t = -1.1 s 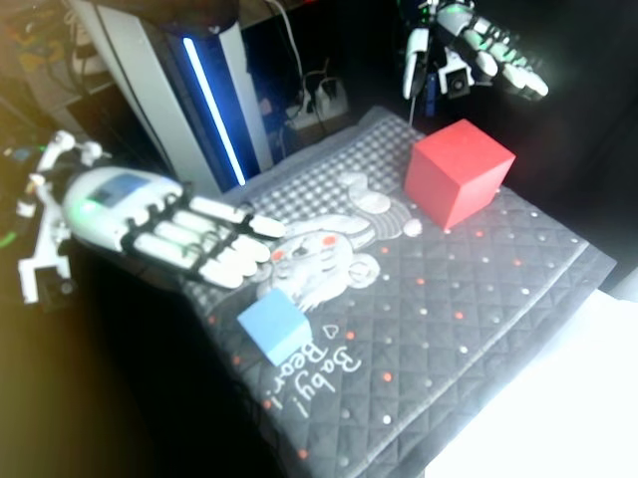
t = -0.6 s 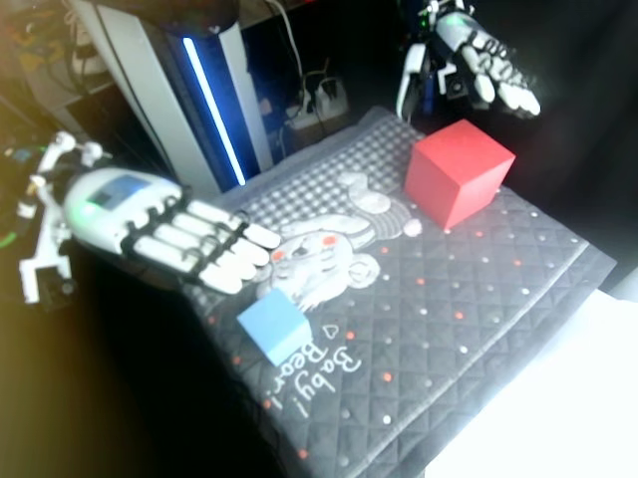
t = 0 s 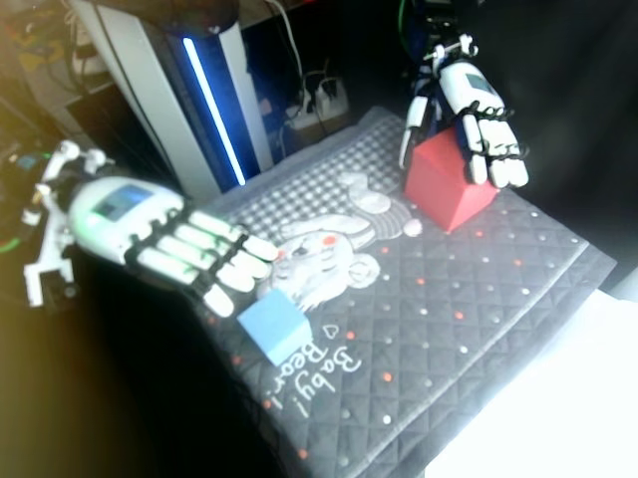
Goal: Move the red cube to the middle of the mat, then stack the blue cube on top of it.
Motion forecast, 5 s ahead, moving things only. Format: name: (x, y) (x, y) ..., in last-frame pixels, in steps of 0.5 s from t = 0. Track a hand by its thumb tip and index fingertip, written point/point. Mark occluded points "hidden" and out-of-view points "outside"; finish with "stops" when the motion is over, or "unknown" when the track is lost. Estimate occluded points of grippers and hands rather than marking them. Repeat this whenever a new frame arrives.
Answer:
red cube: (457, 175) (448, 155) (402, 201) (388, 216) stops
light blue cube: (275, 326) (275, 326) (275, 326) (275, 326) (275, 326) (274, 320) (278, 278) (320, 187) (350, 144) (369, 164) (375, 162)
left robot hand: (227, 239)/(277, 254) (229, 241)/(280, 253) (225, 248)/(275, 263) (221, 249)/(273, 263) (220, 284)/(278, 311) (258, 297)/(322, 330) (273, 254)/(334, 263) (318, 162)/(407, 136) (339, 126)/(411, 117) (356, 143)/(408, 147) (355, 143)/(419, 147)
right robot hand: (402, 165)/(480, 182) (392, 145)/(440, 144) (342, 178)/(374, 198) (312, 174)/(366, 228) (345, 128)/(436, 144) (381, 104)/(503, 98) (394, 104)/(527, 104) (412, 106)/(544, 103) (430, 106)/(550, 100) (445, 108)/(555, 97) (445, 106)/(556, 95)

